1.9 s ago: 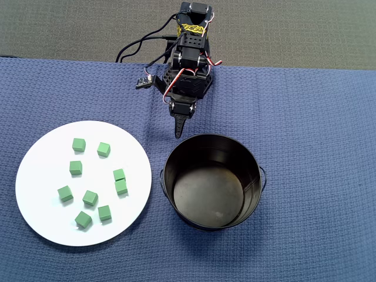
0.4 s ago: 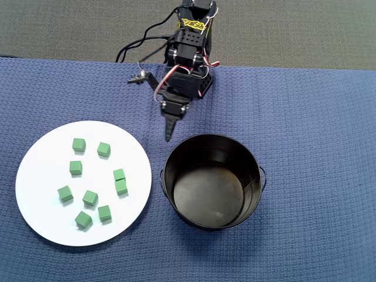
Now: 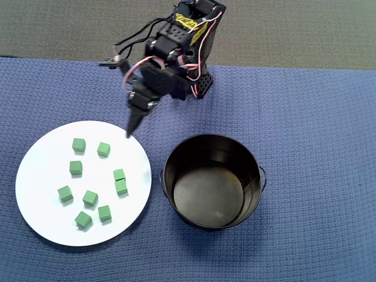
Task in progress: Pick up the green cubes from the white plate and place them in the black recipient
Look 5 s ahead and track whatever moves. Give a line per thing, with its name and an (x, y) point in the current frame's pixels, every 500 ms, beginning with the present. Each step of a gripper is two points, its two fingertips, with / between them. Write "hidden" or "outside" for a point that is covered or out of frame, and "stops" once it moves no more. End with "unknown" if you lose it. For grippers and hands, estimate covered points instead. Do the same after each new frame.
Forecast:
green cube: (103, 149) (103, 149) (103, 149) (103, 149) (103, 149) (104, 149) (99, 138) (151, 150) (208, 168) (216, 193) (217, 197)
gripper: (135, 133)/(133, 136) (112, 141)/(108, 151) (104, 142)/(102, 153) (100, 146)/(98, 154) (102, 147)/(100, 153) (108, 148)/(107, 150) (104, 142)/(103, 144) (139, 126)/(138, 127) (218, 167)/(219, 171) (159, 159)/(161, 169) (99, 148)/(100, 159)

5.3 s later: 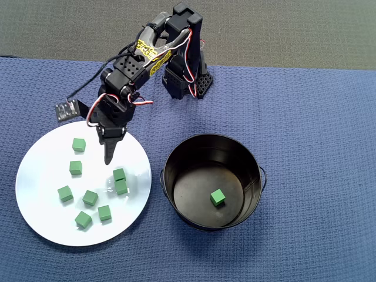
green cube: (119, 175) (119, 175) (119, 175) (119, 175) (119, 175) (119, 175) (118, 173) (117, 170) (120, 166) (129, 132) (207, 159)
gripper: (101, 148)/(104, 160) (107, 152)/(112, 163) (116, 163)/(123, 175) (121, 166)/(128, 178) (119, 170)/(125, 180) (114, 172)/(119, 180) (114, 172)/(116, 177) (113, 173)/(114, 175) (116, 166)/(116, 168) (125, 132)/(125, 133) (206, 160)/(207, 163)

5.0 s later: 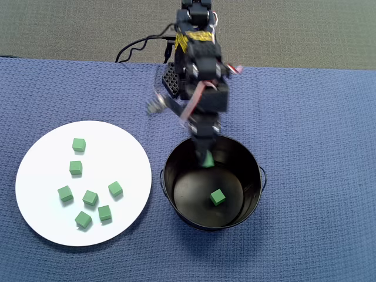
green cube: (206, 159) (211, 171) (216, 184) stops
green cube: (115, 189) (115, 189) (115, 189) (115, 189) (115, 189) (115, 189) (115, 188) (112, 184) (138, 148) (207, 167) (226, 200)
gripper: (201, 158)/(202, 160) (187, 155)/(194, 168) (114, 160)/(118, 171) (112, 173)/(120, 184) (119, 175)/(126, 187) (116, 181)/(123, 193) (114, 184)/(118, 191) (114, 183)/(114, 185) (124, 134)/(123, 136) (214, 163)/(215, 164) (161, 149)/(167, 157)

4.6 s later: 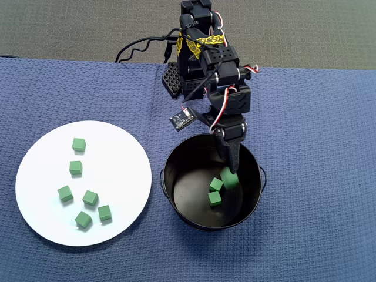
green cube: (229, 178) (225, 209) stops
green cube: (76, 167) (76, 167) (76, 167) (76, 167) (76, 167) (76, 167) (76, 168) (74, 165) (95, 149) (141, 144) (180, 164)
gripper: (224, 160)/(229, 167) (125, 143)/(126, 147) (98, 149)/(96, 158) (89, 159)/(85, 170) (87, 161)/(86, 173) (82, 164)/(83, 176) (78, 165)/(79, 176) (76, 166)/(76, 168) (78, 139)/(77, 141) (176, 151)/(176, 152) (199, 151)/(213, 169)

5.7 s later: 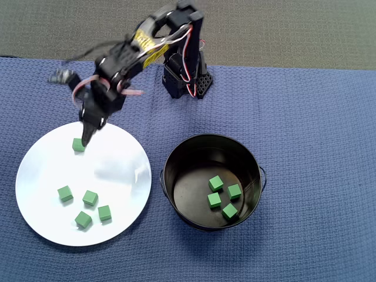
green cube: (79, 145) (79, 145) (79, 145) (79, 145) (79, 145) (79, 145) (79, 146) (76, 144) (80, 132) (169, 153) (222, 189)
gripper: (91, 137)/(88, 142) (93, 143)/(88, 152) (103, 139)/(97, 151) (93, 138)/(88, 151) (89, 139)/(84, 152) (84, 141)/(80, 152) (81, 144)/(80, 156) (80, 145)/(79, 147) (77, 130)/(76, 132) (167, 153)/(167, 154) (190, 163)/(195, 178)

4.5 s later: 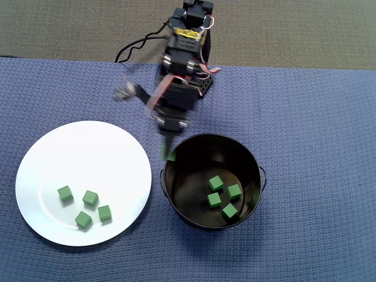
green cube: (169, 153) (222, 189) (225, 199) stops
gripper: (167, 153)/(167, 154) (190, 163)/(195, 178) (95, 155)/(91, 171) (96, 173)/(104, 191) (101, 184)/(114, 200) (103, 191)/(116, 207) (114, 199)/(127, 214) (111, 207)/(122, 221) (107, 204)/(112, 218) (103, 205)/(106, 216) (102, 206)/(104, 215)

